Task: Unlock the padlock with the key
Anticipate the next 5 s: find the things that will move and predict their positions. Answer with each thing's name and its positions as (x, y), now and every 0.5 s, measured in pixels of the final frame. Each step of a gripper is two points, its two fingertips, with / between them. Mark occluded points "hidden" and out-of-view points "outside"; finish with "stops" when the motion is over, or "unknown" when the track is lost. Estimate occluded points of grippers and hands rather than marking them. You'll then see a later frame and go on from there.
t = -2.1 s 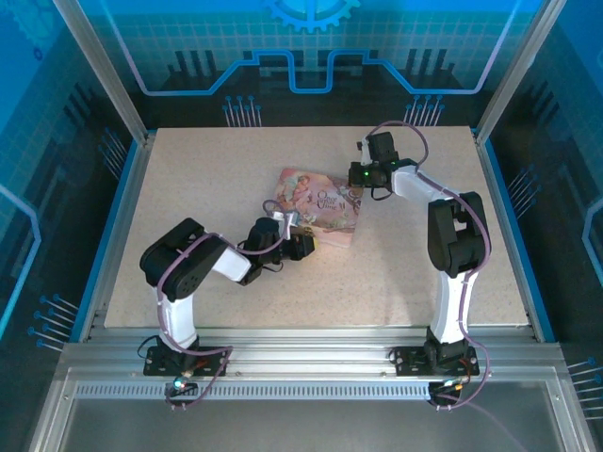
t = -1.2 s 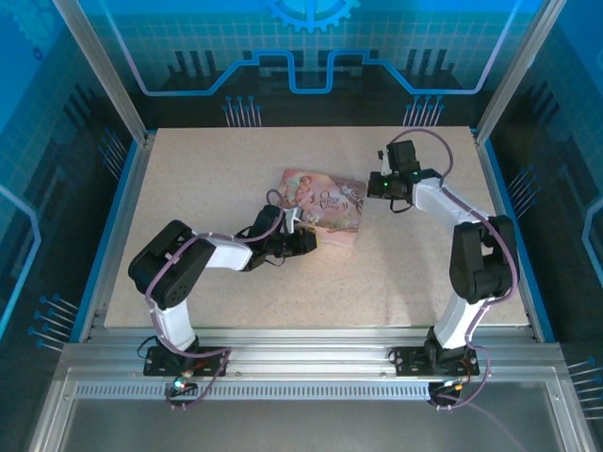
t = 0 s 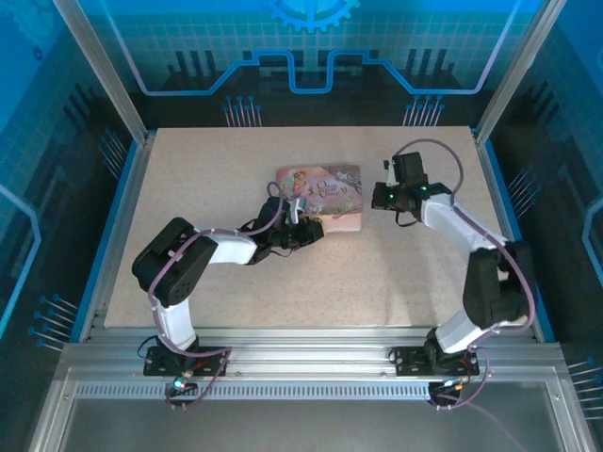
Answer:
robot's left gripper: (323, 233)/(325, 232) (325, 231)/(327, 230) (327, 227)/(329, 226) (326, 228)/(328, 226) (325, 227)/(327, 226) (326, 225)/(328, 224) (327, 223)/(329, 222) stops
robot's right gripper: (377, 197)/(378, 197) (374, 219)/(375, 219) (358, 233)/(358, 234) (348, 239)/(348, 239) (341, 237)/(341, 237) (336, 237)/(336, 237) (335, 233)/(335, 233) stops

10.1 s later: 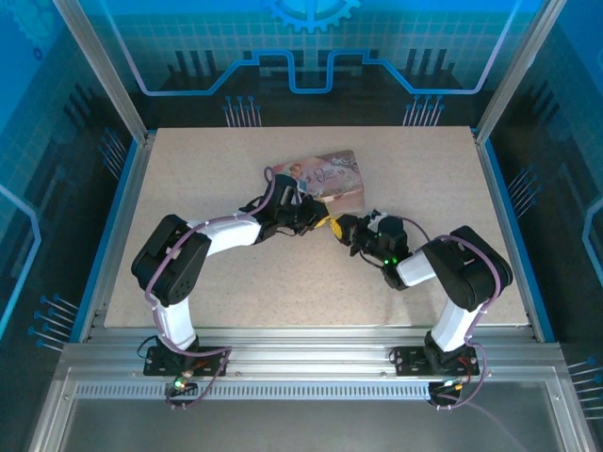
small silver key: (331, 219) (329, 234) hidden hidden hidden hidden hidden hidden hidden hidden hidden
robot's left gripper: (328, 217)/(330, 215) (326, 228)/(328, 227) (327, 227)/(328, 225) (326, 229)/(328, 227) (326, 229)/(328, 227) (326, 228)/(328, 227) (324, 227)/(326, 226) (325, 228)/(327, 227) (325, 227)/(327, 226) (323, 225)/(325, 224) (320, 224)/(322, 222)
robot's right gripper: (332, 219)/(332, 221) (346, 231)/(349, 239) (342, 242)/(350, 245) (330, 236)/(341, 235) (325, 235)/(335, 234) (325, 235)/(331, 234) (325, 234)/(329, 233) (324, 234)/(334, 233) (323, 232)/(332, 231) (321, 230)/(328, 229) (323, 227)/(324, 227)

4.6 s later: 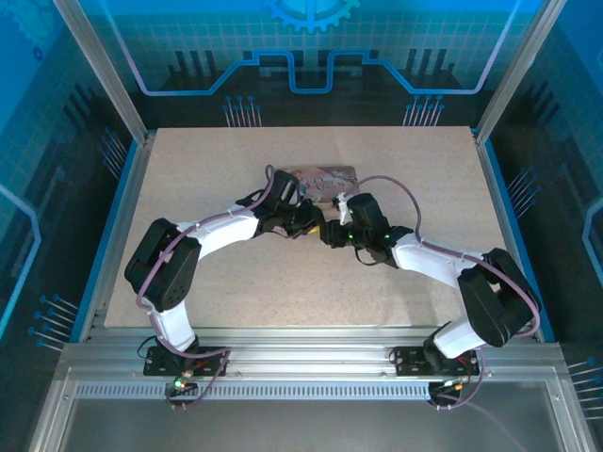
small blue padlock: hidden hidden hidden hidden hidden (318, 233) (317, 231) (312, 230) (310, 229) stops
robot's left gripper: (323, 225)/(325, 223) (319, 224)/(322, 223) (314, 239)/(321, 234) (304, 238)/(312, 232) (293, 240)/(301, 232) (287, 234)/(295, 227) (284, 239)/(294, 230) (283, 248)/(293, 240) (283, 247)/(293, 239) stops
robot's right gripper: (321, 229)/(327, 228) (323, 227)/(323, 227) (323, 240)/(323, 240) (322, 241)/(322, 241) (323, 240)/(323, 239) (325, 234)/(325, 234) (323, 231)/(324, 231) (319, 229)/(319, 229) (317, 221)/(317, 221) (313, 228)/(316, 226) (312, 239)/(324, 234)

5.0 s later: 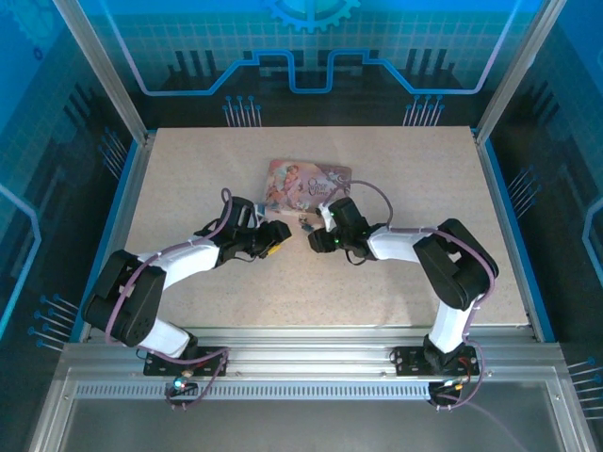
small blue padlock: (307, 226) (308, 223) (308, 220) (308, 219) (310, 222) (306, 216) (313, 220) (323, 226) hidden hidden (382, 235)
robot's left gripper: (280, 244)/(290, 235) (279, 247)/(289, 238) (277, 249)/(288, 241) (276, 249)/(287, 240) (275, 247)/(285, 238) (274, 249)/(284, 240) (274, 247)/(284, 238) (278, 250)/(289, 240) (297, 257)/(309, 250) stops
robot's right gripper: (312, 239)/(324, 234) (310, 231)/(324, 227) (312, 231)/(322, 229) (316, 228)/(316, 228) (321, 229)/(321, 229) (314, 212)/(315, 212) (317, 214)/(317, 214) (333, 218)/(333, 218) (377, 218)/(377, 218) (382, 228)/(382, 229) (388, 228)/(397, 231)

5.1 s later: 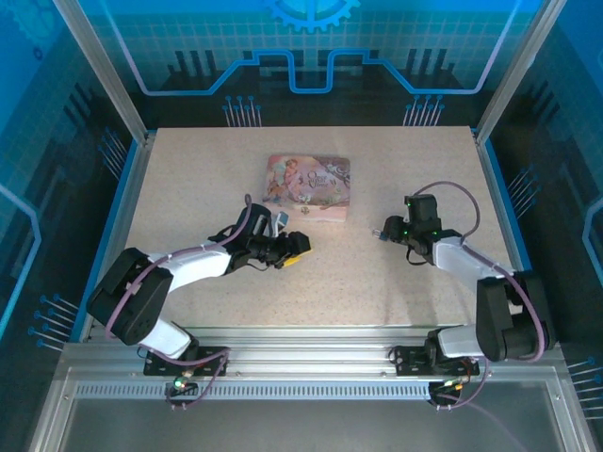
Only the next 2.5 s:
robot's left gripper: (300, 256)/(312, 249) (286, 246)/(299, 239) (254, 235)/(280, 225) (193, 203)/(229, 201) (189, 215)/(222, 212) (190, 210)/(223, 207)
robot's right gripper: (389, 226)/(400, 229) (395, 224)/(413, 228) (389, 235)/(422, 240) (393, 210)/(428, 207) stops

